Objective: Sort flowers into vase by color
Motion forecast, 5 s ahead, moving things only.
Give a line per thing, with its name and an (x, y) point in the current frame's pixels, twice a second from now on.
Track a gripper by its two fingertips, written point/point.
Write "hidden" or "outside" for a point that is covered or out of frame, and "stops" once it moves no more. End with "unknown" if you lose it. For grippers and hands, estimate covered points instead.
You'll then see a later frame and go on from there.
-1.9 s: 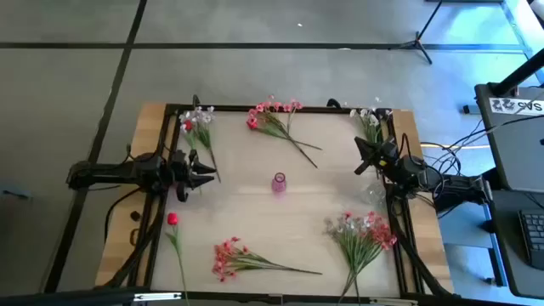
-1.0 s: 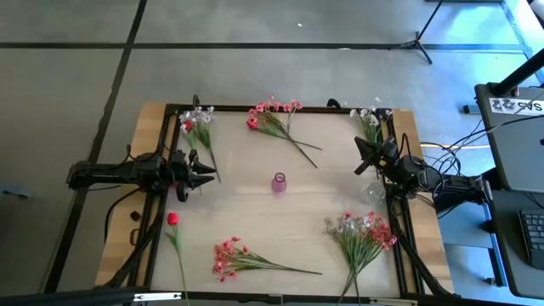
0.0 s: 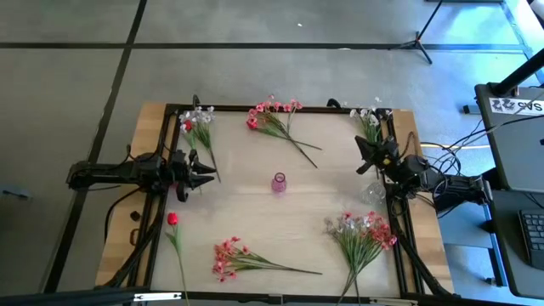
pink flower bunch: (278, 122) (278, 122) (278, 122) (278, 122) (278, 122) (278, 122) (275, 108) (271, 101) (273, 105) (283, 122) (289, 137)
robot's right gripper: (355, 137)/(355, 137) (345, 151)/(345, 151) (316, 123)/(316, 123) (284, 129)/(287, 127) (283, 130)/(292, 127) (284, 135)/(289, 133) (283, 126)/(283, 126) (270, 119)/(271, 119) (280, 134)/(280, 134) (280, 146)/(280, 146) (277, 157)/(277, 157)

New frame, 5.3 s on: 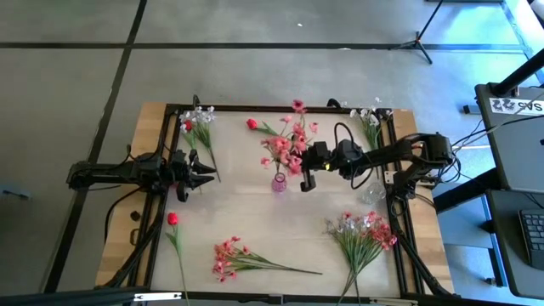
pink flower bunch: (287, 144) (275, 150) (267, 157) (261, 162) (266, 166) (270, 170) (269, 174) (262, 175) stops
lavender-white flower bunch: (348, 245) (348, 245) (348, 245) (348, 245) (348, 245) (348, 245) (348, 245) (348, 245) (349, 245) (344, 235) (350, 192)
robot's right gripper: (276, 158)/(276, 157) (271, 163)/(271, 163) (267, 170)/(267, 170) (267, 175)/(265, 167) (272, 175)/(272, 165) (297, 178)/(298, 169) (327, 224)/(330, 218) (347, 250)/(356, 247) (341, 244)/(350, 242) (340, 237)/(341, 237) (342, 173)/(343, 173)

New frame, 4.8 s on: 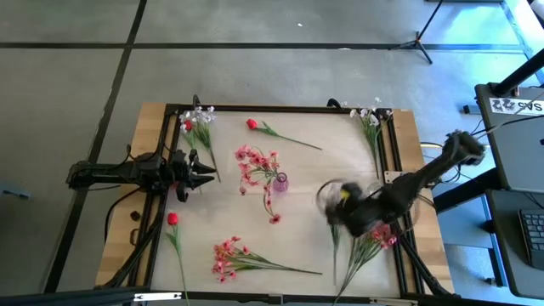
lavender-white flower bunch: (337, 221) (371, 149) (383, 147) (394, 146) (406, 144) (395, 151) (391, 143) (388, 145) (374, 156) (372, 150) (371, 148)
clear glass vase: (373, 193) (373, 193) (373, 193) (373, 193) (373, 193) (372, 192) (366, 185) (362, 180) stops
robot's right gripper: (331, 210)/(332, 210) (365, 146)/(366, 146) (396, 143)/(396, 143) (389, 157)/(389, 156) (396, 156)/(396, 155) (385, 162)/(384, 161) (383, 151)/(383, 150) (382, 157)/(382, 153) (382, 183)/(381, 168) (391, 149)/(394, 139) (375, 110)/(387, 103)

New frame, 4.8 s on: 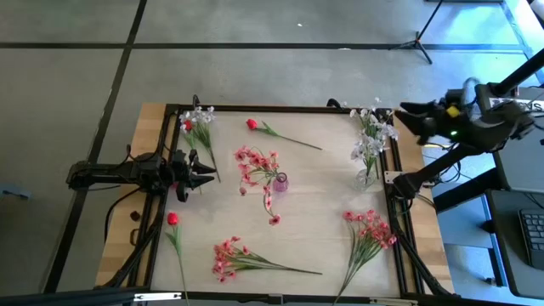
white flower bunch: (371, 130) (371, 130) (371, 130) (371, 130) (371, 130) (371, 130) (369, 122) (366, 107) (363, 93) (378, 95) (406, 107)
robot's right gripper: (390, 113)/(397, 105) (347, 99)/(362, 94) (372, 78)/(387, 77) (367, 95)/(383, 91) (364, 125)/(379, 124) (364, 128)/(379, 128) (364, 141)/(377, 142) (367, 143)/(372, 144) (360, 125)/(361, 125) (354, 68)/(354, 68) (380, 78)/(380, 78)

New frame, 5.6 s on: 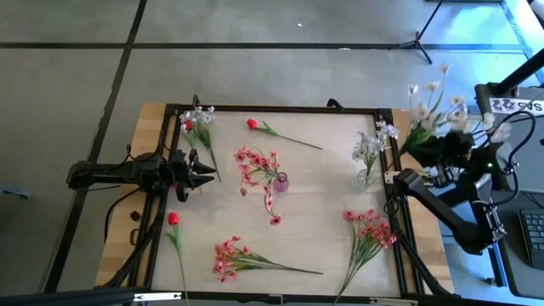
white flower bunch: (439, 122) (449, 162) (412, 149) (395, 149) (400, 156) (400, 149) (390, 143) (433, 148) (449, 138) (446, 118) (443, 98)
robot's left gripper: (216, 172)/(214, 178) (216, 172)/(214, 178) (216, 172)/(214, 178) (216, 172)/(214, 178) (215, 172)/(214, 178) (216, 172)/(214, 178) (216, 172)/(214, 178) (216, 172)/(214, 178) (216, 172)/(214, 178) (216, 172)/(214, 178) (181, 139)/(174, 144)
robot's right gripper: (403, 146)/(403, 146) (415, 182)/(415, 182) (397, 159)/(397, 159) (378, 160)/(378, 160) (380, 181)/(380, 181) (387, 159)/(387, 159) (378, 154)/(378, 154) (400, 155)/(400, 155) (429, 164)/(429, 164) (438, 158)/(438, 158) (414, 129)/(414, 128)

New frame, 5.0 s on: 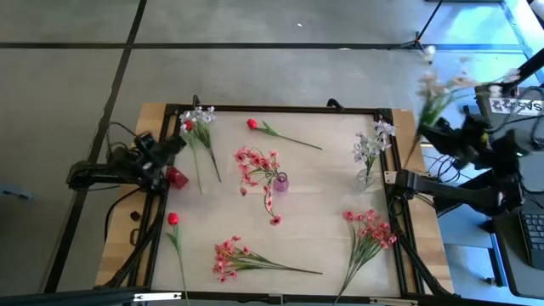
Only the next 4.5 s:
white flower bunch: (443, 98) (417, 85) (400, 80) (375, 76) (352, 80) (341, 64) (329, 62) (337, 58) (335, 58) (329, 59)
robot's left gripper: (181, 139)/(174, 144) (209, 126)/(204, 135) (277, 121)/(275, 128) (314, 133)/(313, 140) (316, 121)/(317, 127) (309, 102)/(310, 107) (314, 112)/(314, 117) (315, 113)/(314, 118) (322, 117)/(321, 123) (320, 118)/(320, 118)
robot's right gripper: (414, 129)/(414, 128) (390, 118)/(390, 118) (379, 113)/(379, 113) (357, 105)/(357, 105) (329, 120)/(329, 120) (325, 91)/(325, 91) (313, 92)/(313, 92) (322, 89)/(322, 89) (318, 90)/(318, 90) (316, 94)/(316, 92)

